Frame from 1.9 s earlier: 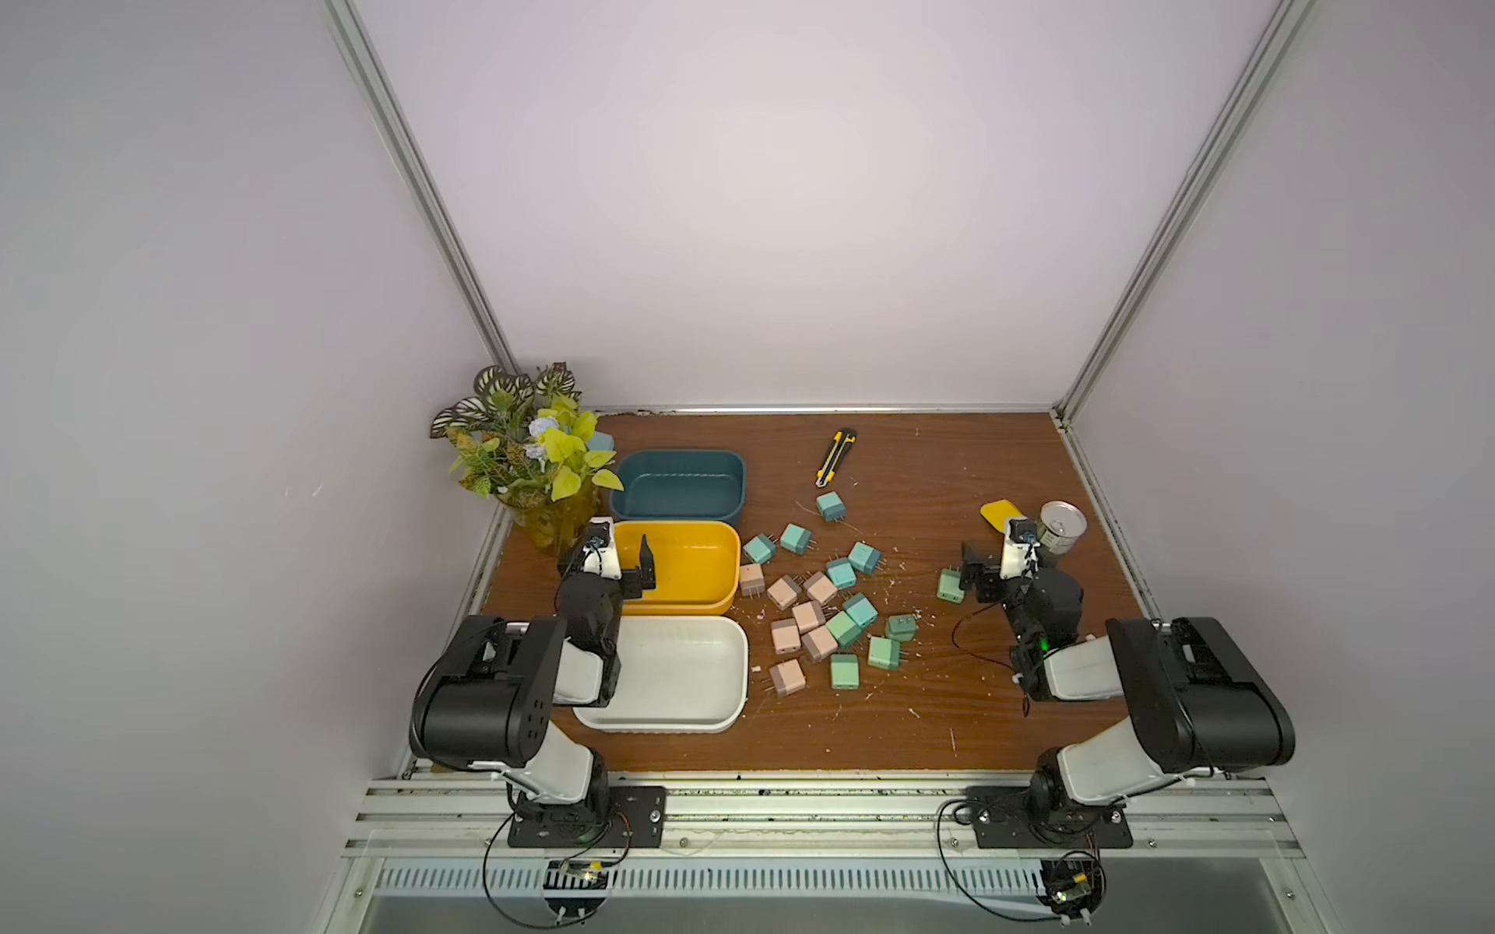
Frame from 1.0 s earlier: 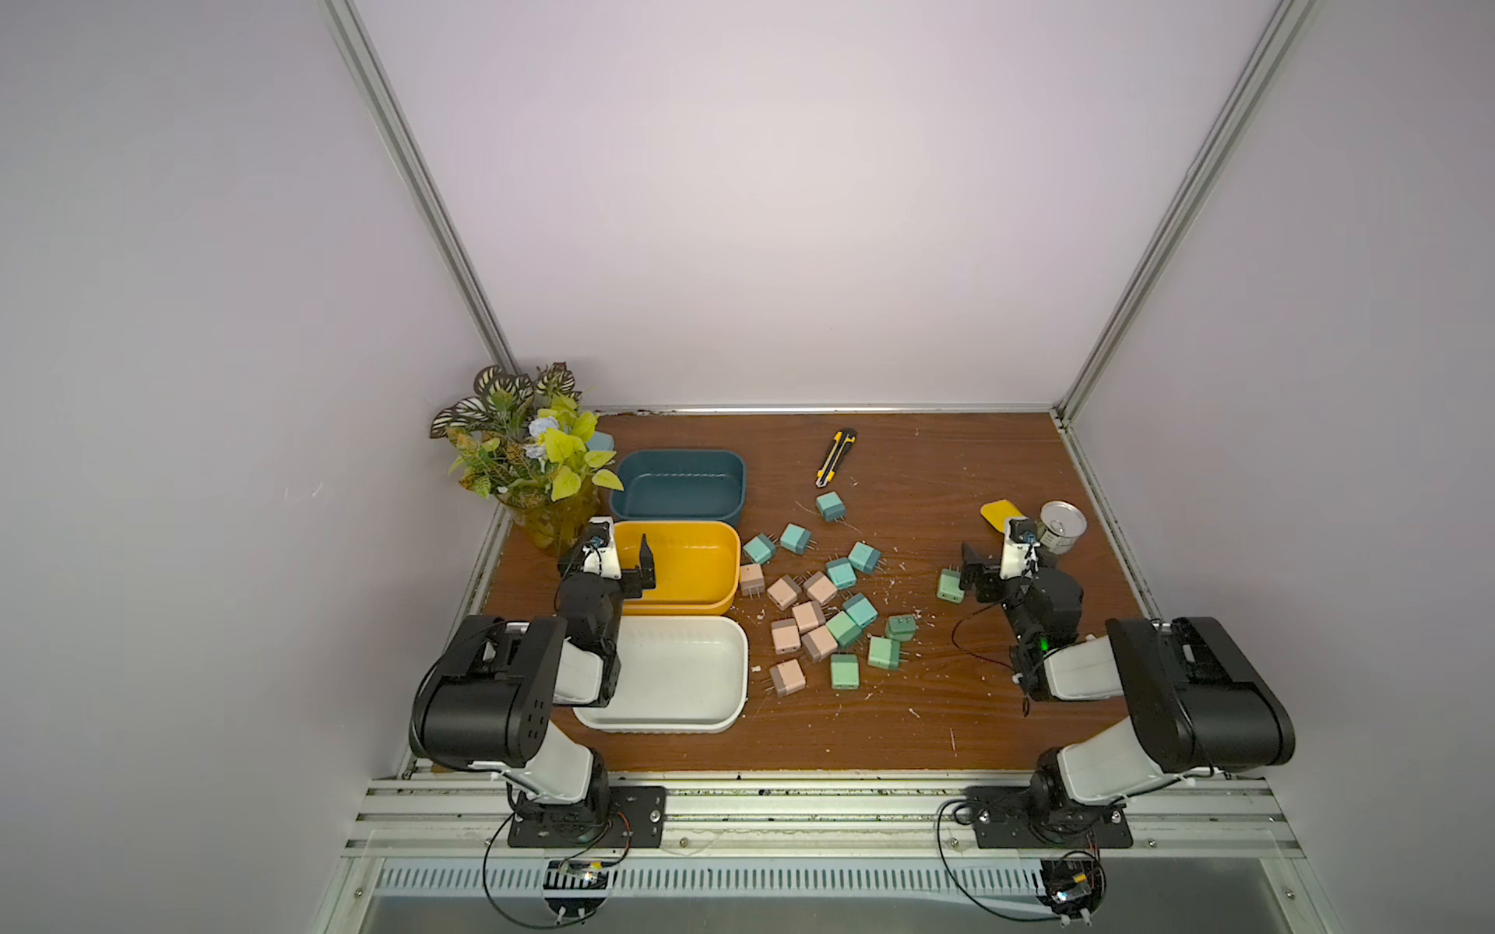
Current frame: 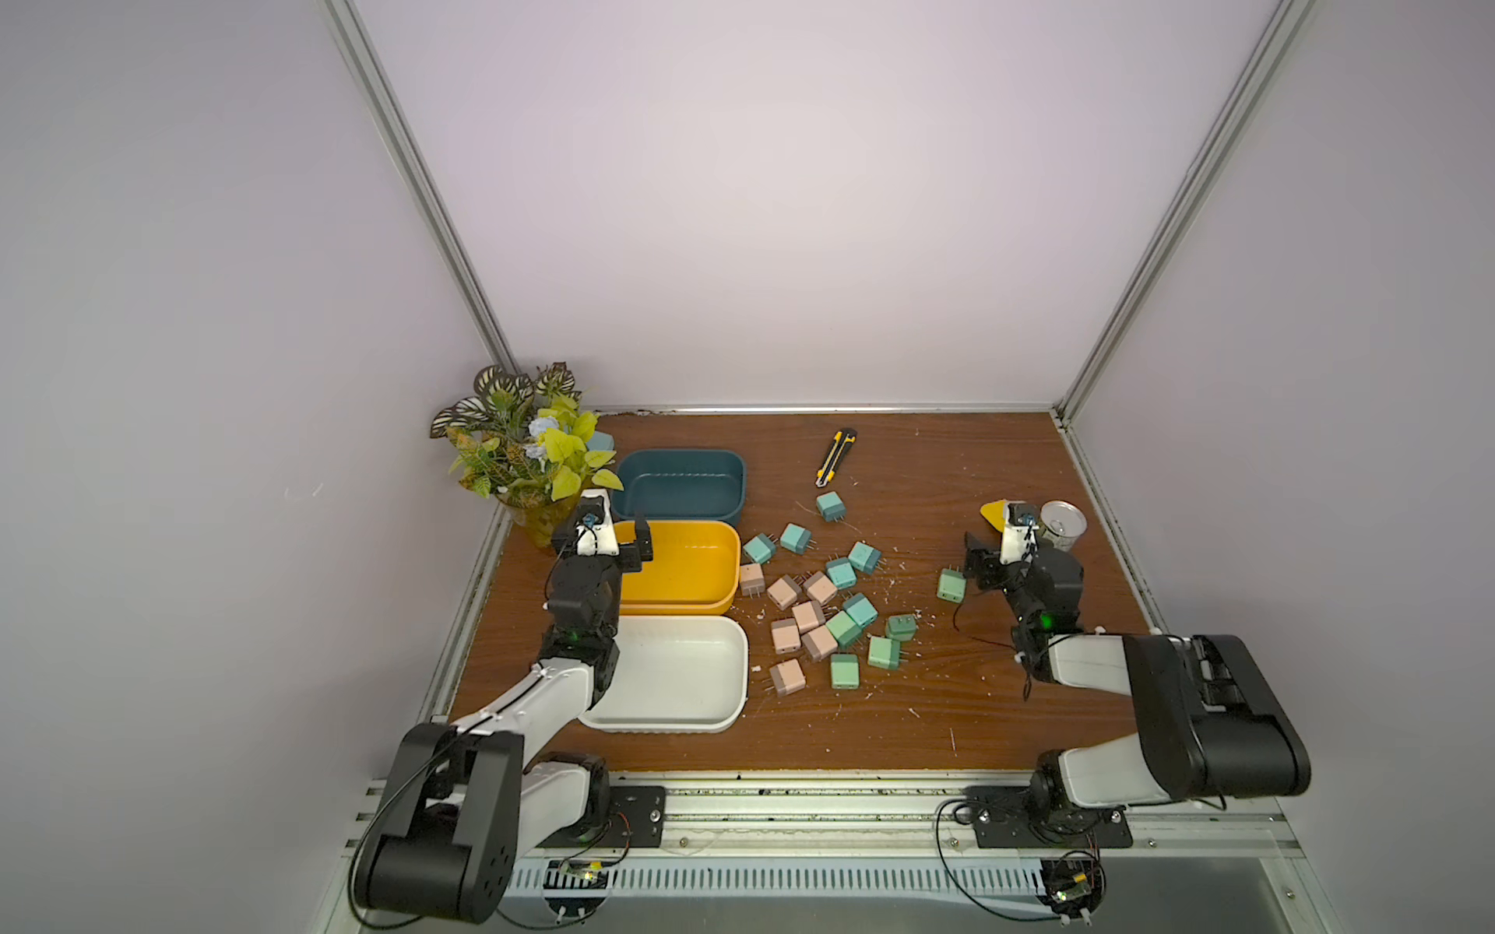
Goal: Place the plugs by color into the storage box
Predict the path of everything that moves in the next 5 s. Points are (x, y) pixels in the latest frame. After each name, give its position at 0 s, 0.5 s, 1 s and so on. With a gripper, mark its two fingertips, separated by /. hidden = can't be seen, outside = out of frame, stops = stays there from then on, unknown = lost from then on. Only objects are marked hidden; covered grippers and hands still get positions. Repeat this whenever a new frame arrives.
robot's left gripper: (581, 507)/(637, 505) (679, 462)/(727, 475) (726, 545)/(761, 582) (736, 548)/(768, 584) (731, 558)/(765, 597) (732, 559)/(765, 598) (727, 554)/(762, 593) (725, 545)/(762, 582) (726, 546)/(763, 583) (729, 548)/(765, 585) (709, 514)/(753, 540)
robot's right gripper: (966, 532)/(1014, 530) (954, 510)/(988, 512) (911, 578)/(936, 580) (884, 601)/(917, 602) (885, 614)/(920, 614) (886, 618)/(914, 617) (896, 615)/(918, 614) (883, 589)/(918, 585) (894, 624)/(922, 621) (895, 621)/(918, 618) (847, 527)/(870, 524)

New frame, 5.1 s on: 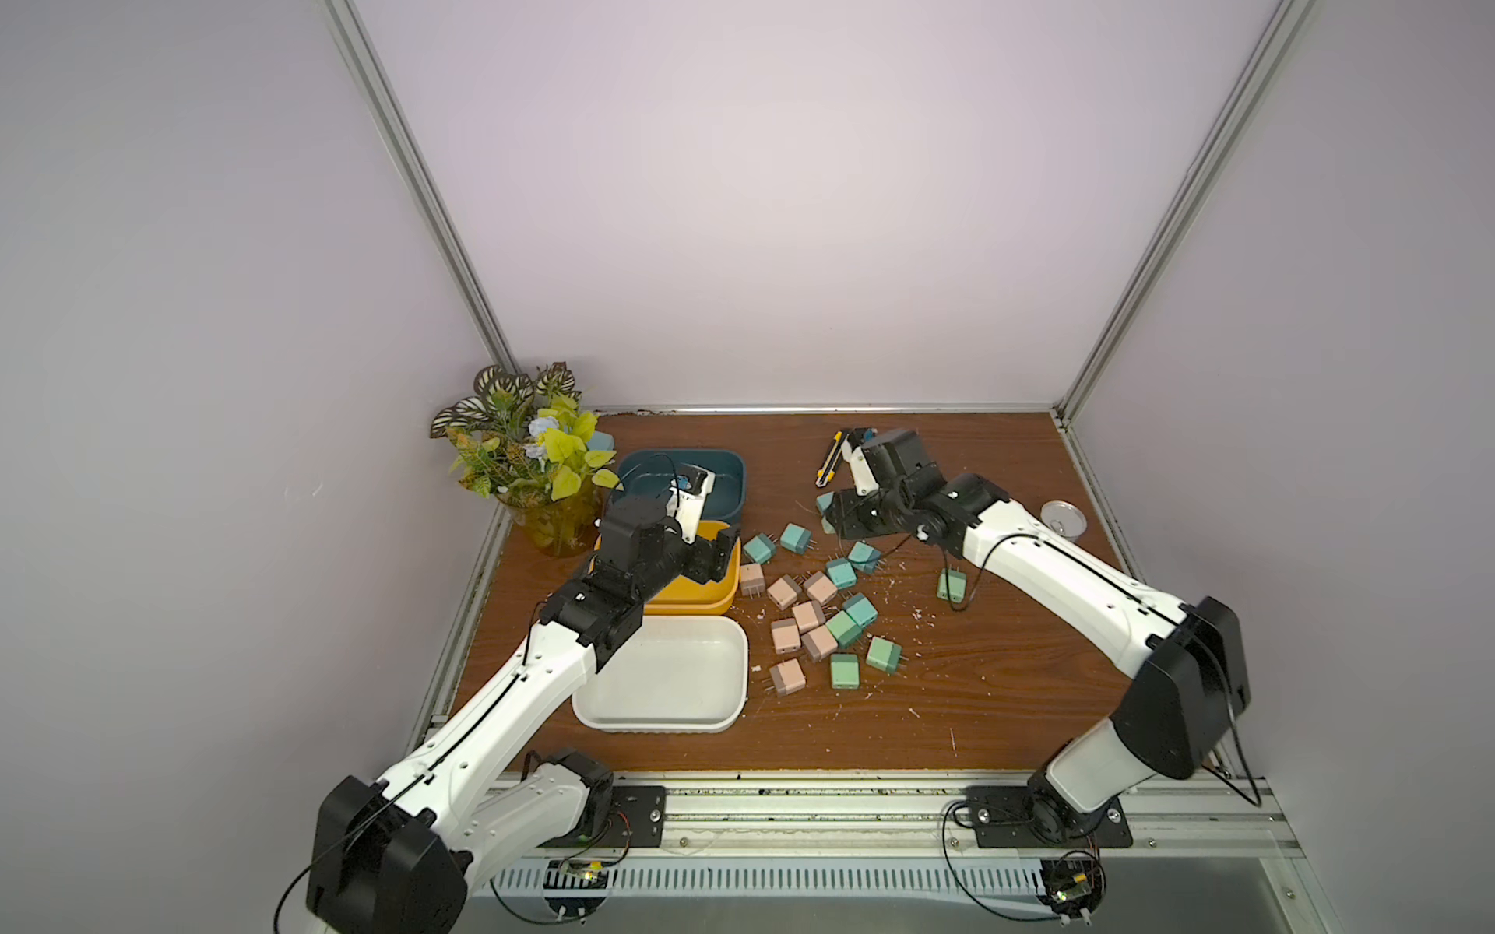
green plug: hidden (736, 483) (717, 504) stops
robot's left gripper: (694, 509)/(738, 529) (666, 504)/(711, 511) (652, 503)/(701, 509) (649, 503)/(698, 510) (712, 524)/(753, 545) (777, 554)/(812, 582) (825, 561)/(858, 587) (846, 587)/(874, 611) stops
robot's right gripper: (827, 512)/(849, 509) (732, 470)/(751, 466) (709, 482)/(732, 477) (738, 471)/(767, 462) (829, 555)/(861, 547) (881, 582)/(916, 580) (897, 579)/(932, 580) (919, 605)/(953, 609) (920, 616)/(953, 621) (924, 621)/(956, 627) (912, 616)/(946, 618)

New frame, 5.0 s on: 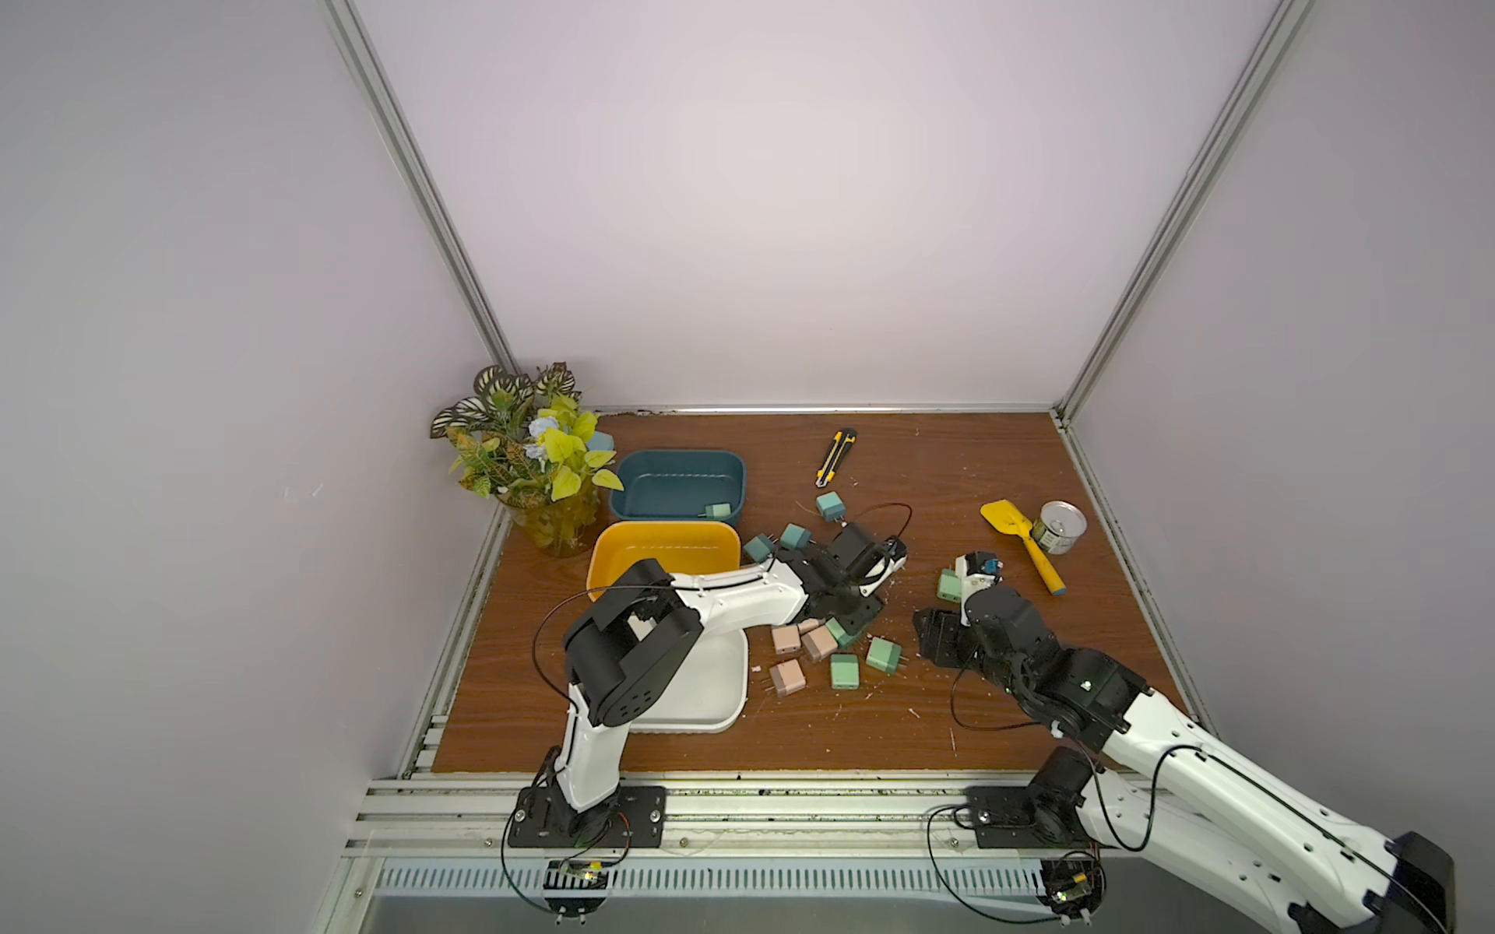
robot's left gripper: (858, 590)/(876, 610) (841, 543)/(864, 563) (724, 557)/(752, 566) (688, 555)/(714, 558) (689, 553)/(727, 562) (692, 542)/(730, 555) (691, 557)/(726, 576) (690, 564)/(726, 586) (689, 582)/(726, 602) stops
robot's right gripper: (912, 616)/(946, 618) (895, 546)/(927, 544) (833, 544)/(861, 538) (848, 574)/(877, 570) (819, 562)/(849, 556) (816, 612)/(846, 603) (789, 666)/(823, 649) (772, 681)/(806, 661) (771, 685)/(803, 667) (776, 687)/(801, 672) (775, 674)/(800, 661)

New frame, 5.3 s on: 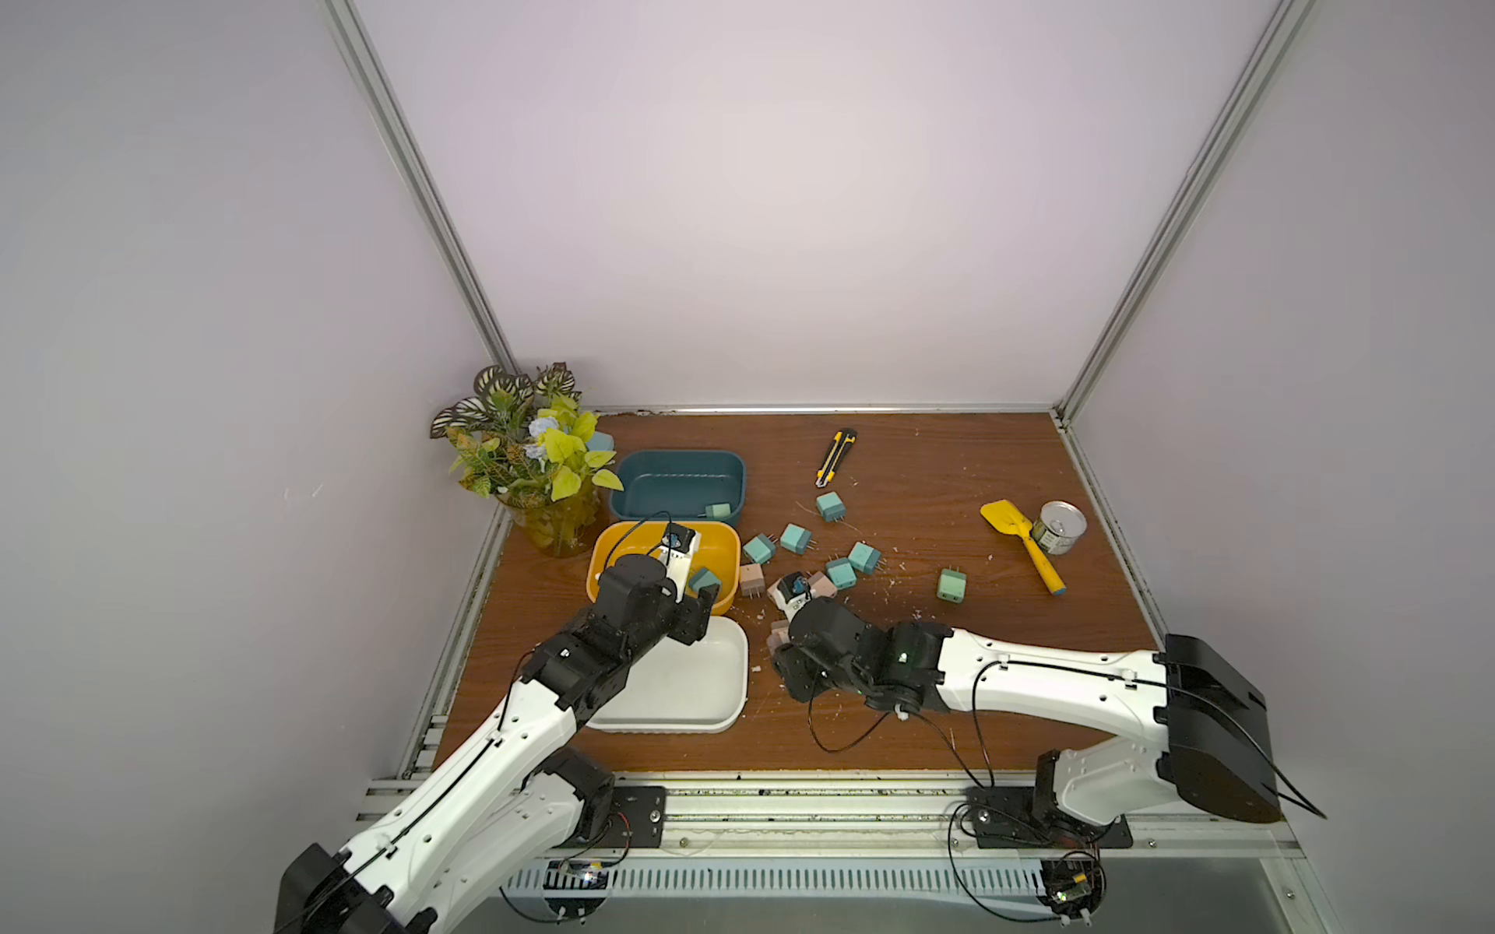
pink plug: (778, 644) (750, 645) (718, 654) (701, 665) (698, 679) (694, 693) stops
robot's left gripper: (680, 574)/(717, 589) (648, 566)/(692, 576) (644, 567)/(688, 576) (639, 567)/(685, 576) (640, 567)/(685, 576) (650, 573)/(693, 582) (693, 546)/(733, 557) (804, 533)/(836, 550) (832, 572)/(860, 595) (849, 598)/(867, 630) (876, 620)/(884, 658)
robot's right gripper: (772, 661)/(797, 647) (744, 665)/(768, 648) (711, 672)/(734, 654) (690, 686)/(718, 662) (703, 656)/(731, 634) (750, 626)/(783, 607) (827, 578)/(861, 569) (866, 565)/(899, 563) (907, 625)/(935, 628) (920, 649)/(946, 655) (926, 668)/(948, 676)

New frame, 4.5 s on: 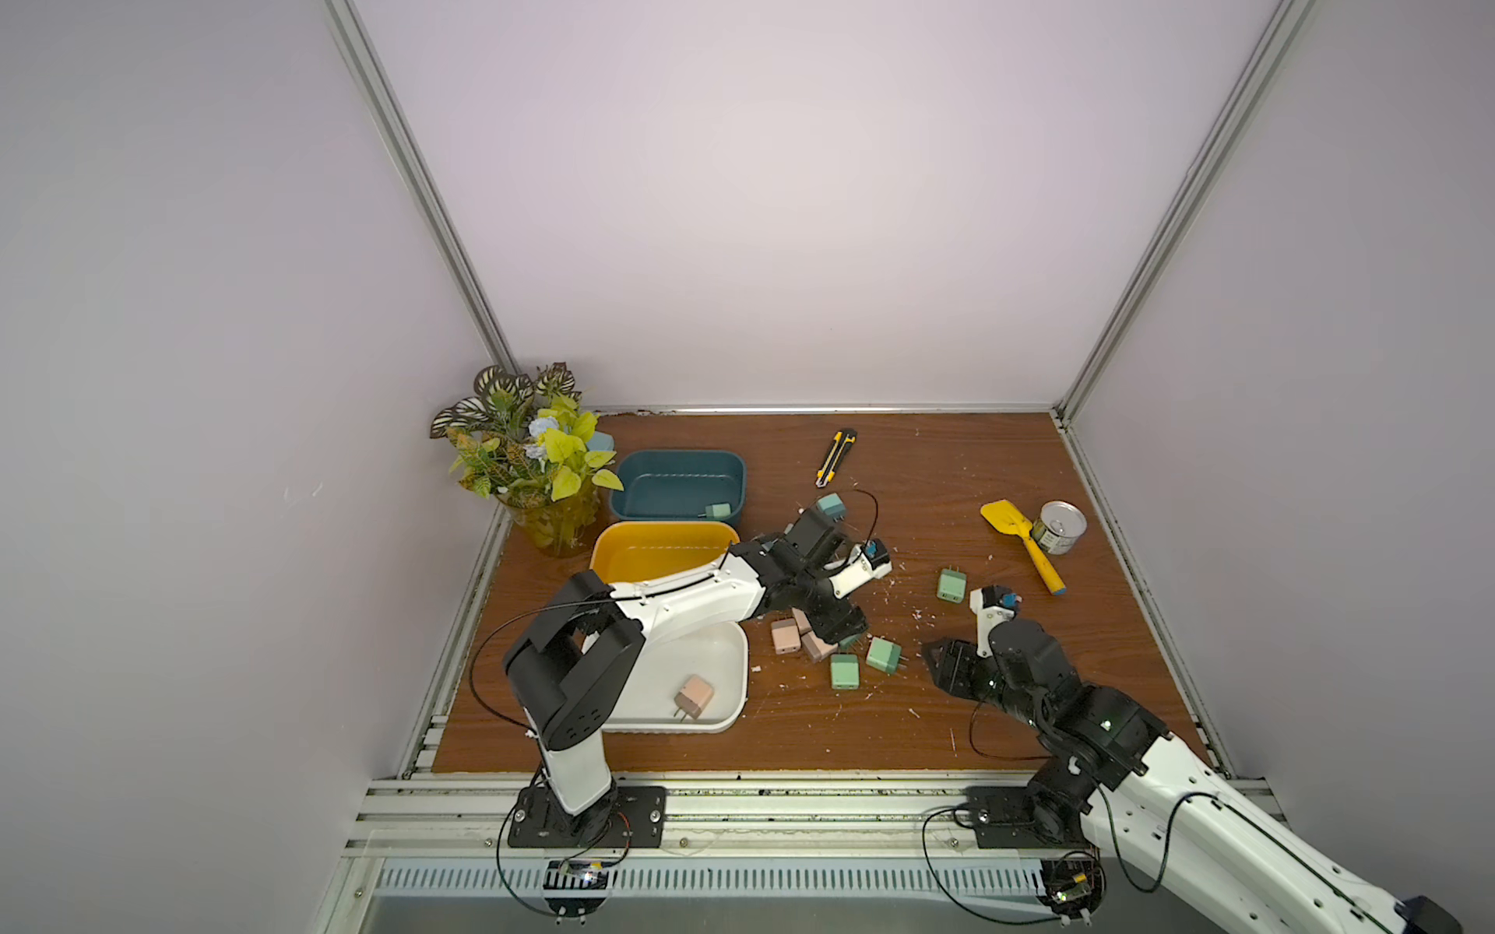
green plug: (883, 654) (883, 654) (883, 654) (883, 654) (883, 654) (886, 655) (889, 652) (886, 624) (850, 561) (798, 505) hidden
robot's left gripper: (849, 598)/(867, 630) (876, 620)/(884, 658) (884, 643)/(884, 685) (887, 653)/(886, 694) (891, 643)/(893, 683) (888, 645)/(890, 680) (890, 648)/(891, 674) (881, 601)/(888, 627) (844, 554)/(857, 575) (792, 501)/(809, 517) (747, 470)/(765, 482)
robot's right gripper: (920, 649)/(946, 655) (926, 668)/(948, 676) (936, 666)/(958, 675) (933, 669)/(953, 677) (933, 670)/(955, 678) (930, 668)/(954, 677) (927, 666)/(950, 676) (922, 646)/(943, 654) (896, 610)/(918, 615) (842, 557)/(865, 559) (767, 510)/(790, 504)

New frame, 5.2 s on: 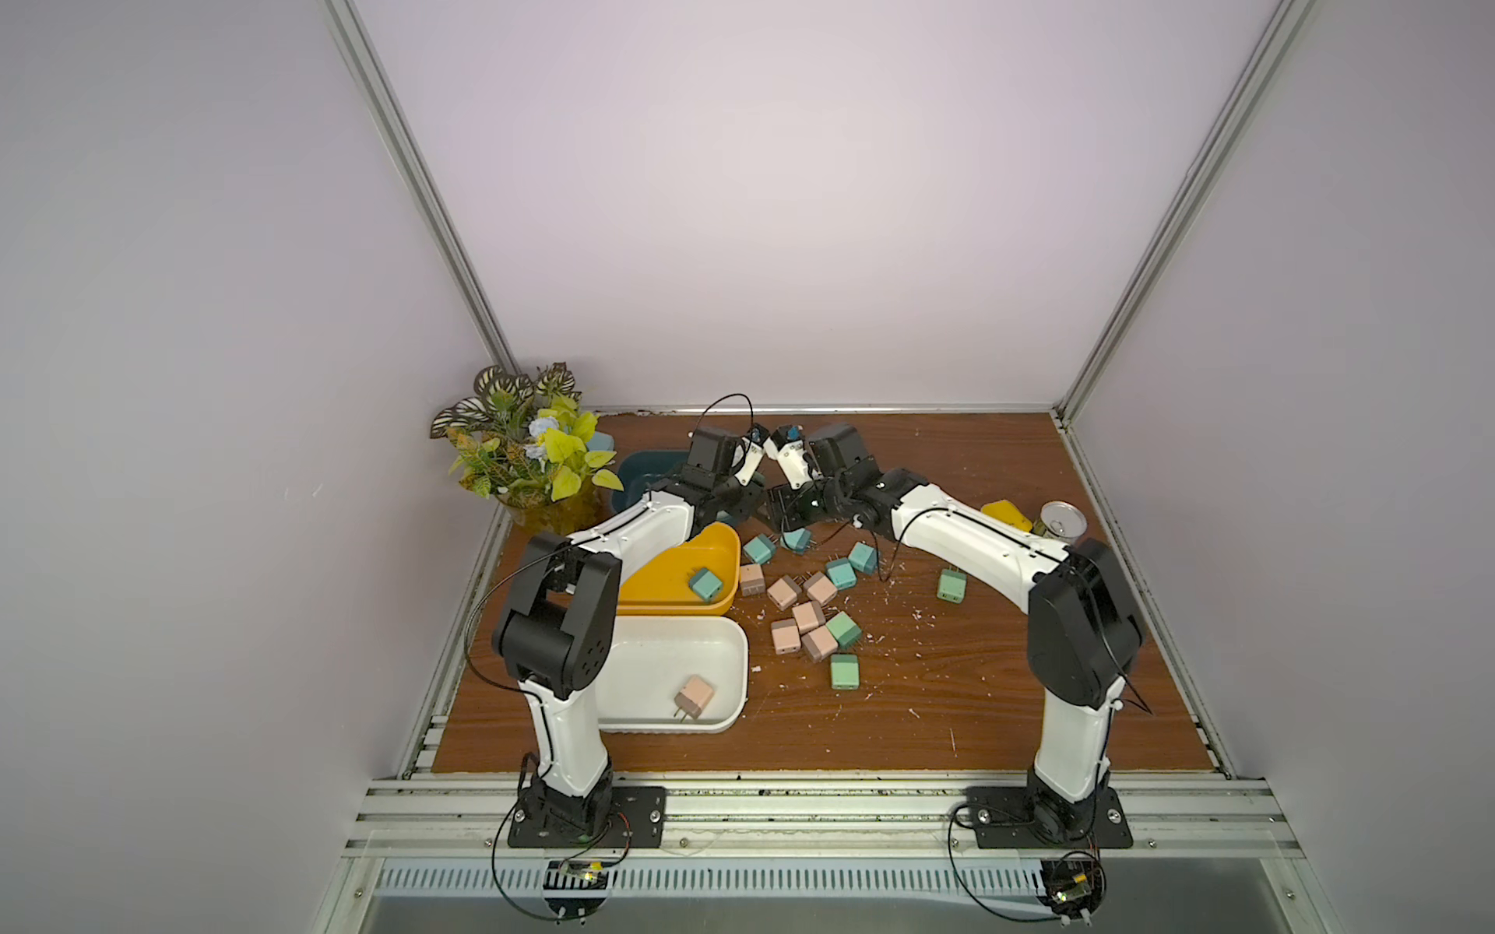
robot's left gripper: (742, 476)/(760, 488) (710, 471)/(729, 481) (689, 467)/(717, 477) (706, 441)/(734, 452) (760, 510)/(788, 532) (782, 533)/(807, 556) (809, 513)/(831, 531) (814, 521)/(836, 536) (817, 524)/(839, 539) (817, 526)/(838, 541) (806, 517)/(829, 533)
robot's right gripper: (750, 509)/(772, 501) (753, 514)/(772, 506) (757, 508)/(777, 502) (783, 498)/(806, 494) (860, 586)/(888, 587) (845, 553)/(879, 553) (848, 545)/(885, 545) (844, 546)/(879, 547) (848, 554)/(880, 555) (850, 558)/(879, 558) (842, 538)/(870, 538)

